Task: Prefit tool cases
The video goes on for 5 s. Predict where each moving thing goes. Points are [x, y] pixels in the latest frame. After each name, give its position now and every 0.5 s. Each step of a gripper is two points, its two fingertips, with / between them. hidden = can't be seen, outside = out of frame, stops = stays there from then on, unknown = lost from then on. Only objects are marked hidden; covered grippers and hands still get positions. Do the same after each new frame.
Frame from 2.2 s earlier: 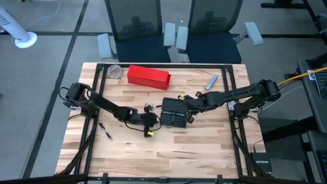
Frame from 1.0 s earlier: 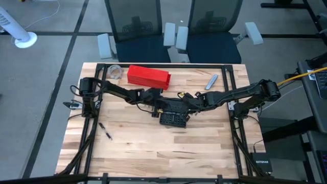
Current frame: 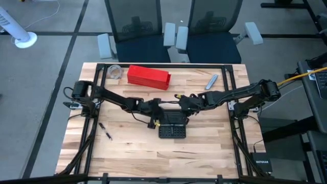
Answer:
black screwdriver bit case: [172, 124] [173, 124] [172, 124] [172, 123] [174, 122] [177, 120] [178, 119] [179, 119] [179, 116] [177, 118] [177, 118]
robot's left gripper: [164, 117]/[164, 117] [154, 125]/[154, 125] [161, 133]/[161, 133] [165, 127]/[165, 127] [163, 130]/[163, 130] [162, 131]/[162, 131] [163, 131]/[163, 131] [163, 131]/[163, 131] [160, 128]/[160, 128] [165, 127]/[165, 127] [161, 125]/[161, 125]
robot's right gripper: [181, 111]/[181, 111] [173, 128]/[173, 128] [174, 127]/[174, 126] [175, 128]/[175, 127] [175, 133]/[173, 128] [174, 130]/[173, 127] [175, 131]/[173, 128] [173, 128]/[173, 127] [173, 123]/[173, 123] [170, 125]/[170, 125] [180, 115]/[180, 115]

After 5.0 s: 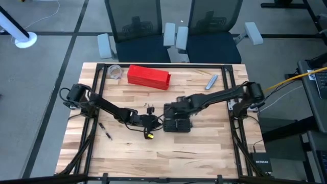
robot's left gripper: [161, 125]/[161, 125] [159, 120]/[159, 120] [161, 122]/[161, 122] [164, 128]/[164, 128] [166, 131]/[166, 131] [166, 130]/[166, 130] [166, 131]/[166, 131] [166, 131]/[166, 131] [166, 131]/[166, 131] [166, 126]/[166, 126] [171, 130]/[171, 130]
robot's right gripper: [180, 115]/[180, 115] [193, 111]/[193, 108] [177, 119]/[177, 112] [172, 125]/[172, 120] [174, 131]/[175, 127] [172, 131]/[174, 126] [171, 128]/[173, 123] [172, 128]/[174, 124] [173, 129]/[173, 127] [173, 130]/[173, 130] [171, 131]/[171, 131]

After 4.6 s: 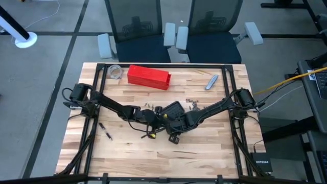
robot's left gripper: [168, 127]/[168, 127] [170, 131]/[170, 131] [169, 131]/[169, 131] [169, 124]/[169, 124] [160, 121]/[160, 121] [164, 122]/[164, 122] stops
robot's right gripper: [173, 129]/[173, 129] [169, 131]/[169, 131] [170, 128]/[170, 128] [171, 131]/[171, 130] [166, 128]/[166, 122] [172, 128]/[172, 124] stops

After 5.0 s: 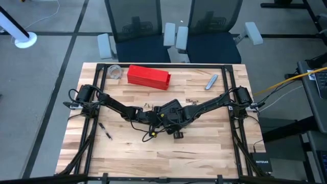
robot's left gripper: [166, 124]/[166, 124] [166, 123]/[166, 123] [166, 120]/[166, 120] [166, 118]/[166, 118] [165, 116]/[165, 116] [160, 122]/[160, 122] [166, 122]/[166, 122] [166, 122]/[166, 122] [169, 118]/[169, 118] stops
robot's right gripper: [171, 127]/[171, 124] [170, 122]/[170, 122] [183, 108]/[183, 108] [190, 105]/[192, 103] [175, 116]/[176, 110] [173, 122]/[174, 117] [174, 122]/[174, 117] [176, 125]/[176, 119] [175, 124]/[176, 119] [175, 123]/[175, 121] [176, 125]/[176, 122]

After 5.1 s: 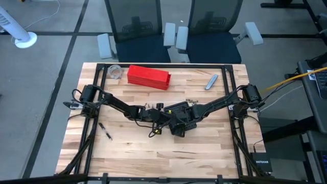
black screwdriver bit case: [180, 117] [172, 118] stops
robot's left gripper: [170, 120]/[170, 120] [170, 119]/[170, 119] [166, 116]/[166, 116] [160, 115]/[160, 115] [161, 117]/[161, 117] [167, 121]/[167, 121] [169, 122]/[169, 122] [169, 124]/[169, 124] [168, 124]/[168, 124] [167, 124]/[167, 124] [167, 119]/[167, 119]
robot's right gripper: [176, 124]/[176, 123] [175, 121]/[175, 121] [187, 103]/[187, 103] [197, 100]/[198, 98] [181, 115]/[182, 109] [176, 130]/[176, 125] [176, 130]/[175, 125] [175, 129]/[175, 126] [174, 127]/[174, 127] [190, 106]/[190, 106] [195, 100]/[196, 99]

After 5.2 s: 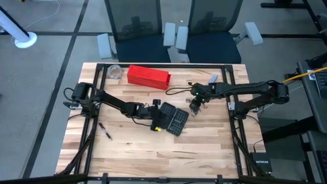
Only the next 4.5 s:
robot's right gripper: [192, 103]/[195, 99] [179, 121]/[183, 120] [177, 123]/[181, 124] [177, 120]/[181, 122] [179, 119]/[185, 120] [177, 121]/[183, 122] [175, 119]/[180, 120] [168, 111]/[172, 112] [179, 114]/[184, 113] [176, 115]/[181, 114]

